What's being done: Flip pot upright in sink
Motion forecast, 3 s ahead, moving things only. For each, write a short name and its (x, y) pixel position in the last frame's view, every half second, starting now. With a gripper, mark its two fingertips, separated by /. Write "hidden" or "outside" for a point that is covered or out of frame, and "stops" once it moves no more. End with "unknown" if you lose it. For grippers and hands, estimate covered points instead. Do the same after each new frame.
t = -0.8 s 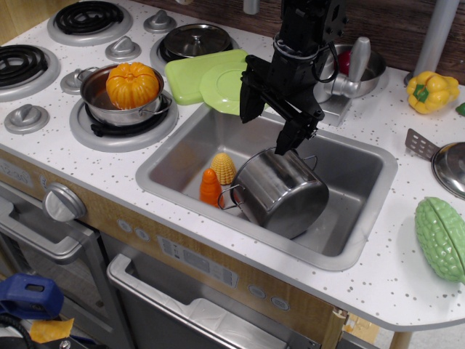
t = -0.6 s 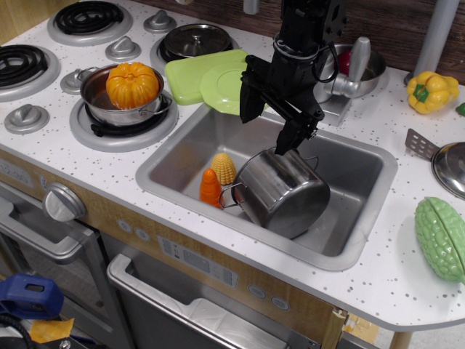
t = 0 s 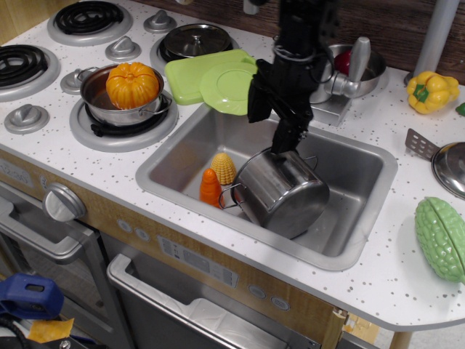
tall steel pot: (280, 193) (281, 192) (279, 192) (278, 193) (283, 196) (290, 200) (291, 198)
black robot gripper: (252, 121)/(277, 152) (241, 129)/(275, 147) (253, 141)/(288, 145) (265, 152)/(302, 144) (279, 164)/(301, 158) (298, 176)/(305, 176) (323, 188)/(329, 188)

